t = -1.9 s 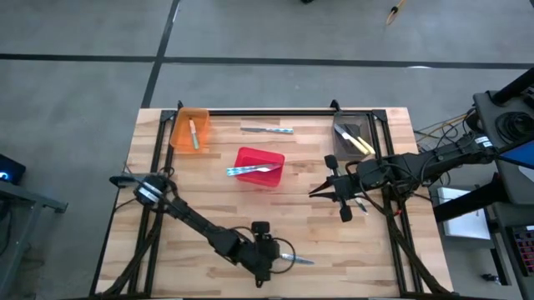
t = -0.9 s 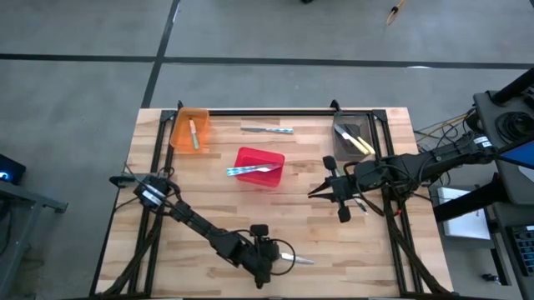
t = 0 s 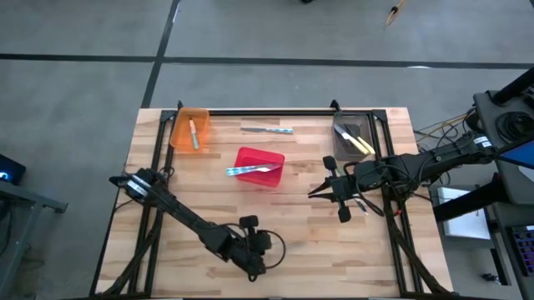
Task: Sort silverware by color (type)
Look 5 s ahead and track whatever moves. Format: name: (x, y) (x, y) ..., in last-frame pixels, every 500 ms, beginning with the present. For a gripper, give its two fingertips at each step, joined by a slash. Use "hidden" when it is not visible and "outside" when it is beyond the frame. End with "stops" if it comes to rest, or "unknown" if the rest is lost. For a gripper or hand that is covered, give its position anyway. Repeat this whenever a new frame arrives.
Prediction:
green-handled knife: (278, 243) (275, 238) (274, 237) (273, 235) (272, 232) (271, 227) (266, 224) (260, 222) stops
robot's left gripper: (270, 243)/(270, 243) (263, 242)/(263, 242) (264, 233)/(264, 240) (260, 226)/(260, 233) (261, 226)/(261, 233) (260, 226)/(260, 227) (255, 224)/(255, 224) (253, 223)/(253, 223) (251, 231)/(251, 231) (252, 231)/(252, 232) (257, 221)/(258, 229)
robot's right gripper: (309, 196)/(309, 196) (309, 196)/(309, 196) (308, 196)/(308, 196) (305, 193)/(305, 193) (302, 195)/(302, 195) (298, 198)/(298, 198) (298, 198)/(297, 198) (294, 199)/(294, 198) (272, 202)/(272, 201) (275, 210)/(275, 210) (286, 228)/(286, 228)

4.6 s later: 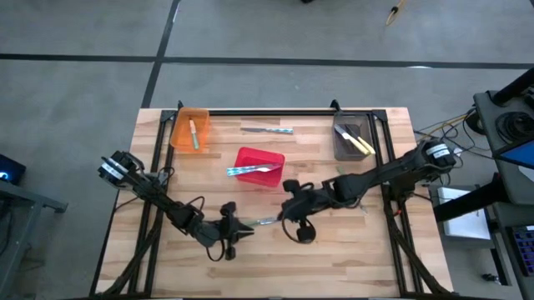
green-handled knife: (259, 222) (260, 221) (260, 221) (260, 221) (260, 220) (259, 220) (258, 219) (256, 212) stops
robot's left gripper: (254, 231)/(254, 232) (258, 221)/(260, 229) (259, 223)/(261, 232) (251, 218)/(252, 226) (250, 214)/(252, 221) (255, 217)/(256, 222) (253, 221)/(254, 222) (249, 218)/(250, 218) (242, 215)/(242, 215) (242, 207)/(242, 210) (243, 202)/(244, 209)
robot's right gripper: (278, 216)/(278, 216) (285, 230)/(285, 230) (273, 225)/(273, 225) (272, 221)/(272, 221) (271, 221)/(271, 221) (271, 221)/(271, 221) (271, 219)/(271, 219) (270, 214)/(270, 214) (273, 210)/(273, 209) stops

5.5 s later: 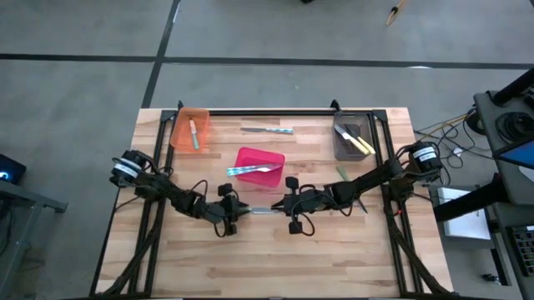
green-handled knife: (255, 211) (254, 211) (252, 212) (244, 209) (205, 178) (192, 149) (188, 133) hidden hidden hidden hidden
robot's left gripper: (246, 207)/(247, 212) (246, 212)/(246, 213) (245, 213)/(246, 215) (238, 210)/(239, 212) (202, 181)/(203, 183) (188, 153)/(190, 154) (178, 130)/(180, 131) (185, 133)/(187, 132) stops
robot's right gripper: (271, 207)/(271, 207) (271, 208)/(271, 208) (271, 207)/(271, 207) (273, 204)/(273, 203) (275, 197)/(275, 197) (275, 185)/(275, 185) (278, 162)/(278, 161) (286, 145)/(286, 145) stops

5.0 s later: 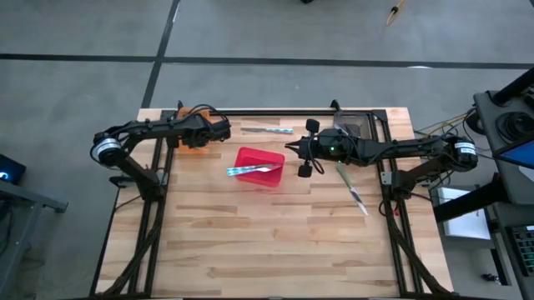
robot's left gripper: (188, 135)/(190, 134) (190, 133)/(192, 133) (190, 133)/(192, 133) (190, 134)/(193, 133) (190, 133)/(193, 133) (190, 133)/(193, 133) (190, 133)/(193, 133) (189, 133)/(194, 133) (203, 138)/(208, 139) (220, 178)/(224, 183) (222, 209)/(223, 213)
robot's right gripper: (285, 145)/(285, 145) (285, 145)/(285, 145) (285, 145)/(285, 145) (285, 145)/(285, 145) (285, 145)/(285, 145) (285, 145)/(285, 145) (285, 145)/(285, 145) (285, 145)/(285, 145) (285, 144)/(285, 144) (284, 152)/(284, 151) (284, 173)/(284, 173)

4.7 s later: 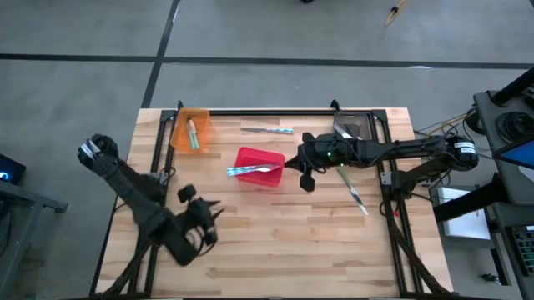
robot's left gripper: (221, 200)/(224, 206) (223, 211)/(223, 211) (227, 223)/(227, 223) (224, 216)/(224, 216) (225, 203)/(225, 203) (224, 199)/(224, 199) (223, 190)/(223, 190) stops
robot's right gripper: (284, 164)/(284, 164) (284, 173)/(284, 173) (290, 167)/(290, 167) (299, 162)/(299, 162) (302, 143)/(302, 142) (288, 131)/(288, 131) (287, 128)/(287, 128) (286, 129)/(286, 128) (284, 128)/(284, 127) (279, 130)/(279, 122) (280, 134)/(281, 126)

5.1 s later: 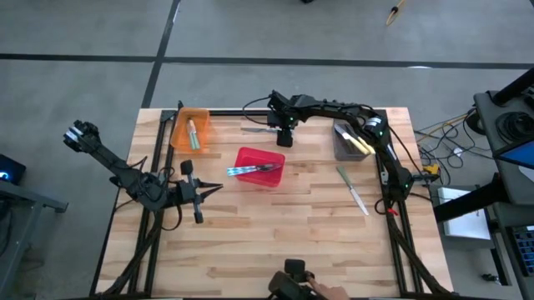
knife with blue checkered handle: (267, 130) (267, 130) (265, 129) (257, 121) (251, 115) (253, 137) (249, 162) (247, 171) stops
robot's left gripper: (223, 186)/(223, 186) (223, 186)/(223, 186) (223, 186)/(223, 186) (223, 186)/(223, 186) (223, 185)/(223, 185) (221, 174)/(221, 174) (229, 170)/(229, 170) (239, 169)/(244, 176) (245, 164)/(250, 171) (248, 168)/(248, 168) (238, 166)/(239, 166)
robot's right gripper: (280, 134)/(281, 126) (280, 137)/(281, 129) (278, 135)/(278, 134) (270, 129)/(270, 129) (261, 120)/(261, 119) (258, 142)/(258, 141) (252, 167)/(252, 165) (248, 172)/(248, 171) (248, 174)/(249, 173) (248, 175)/(249, 172) (249, 178)/(253, 168)

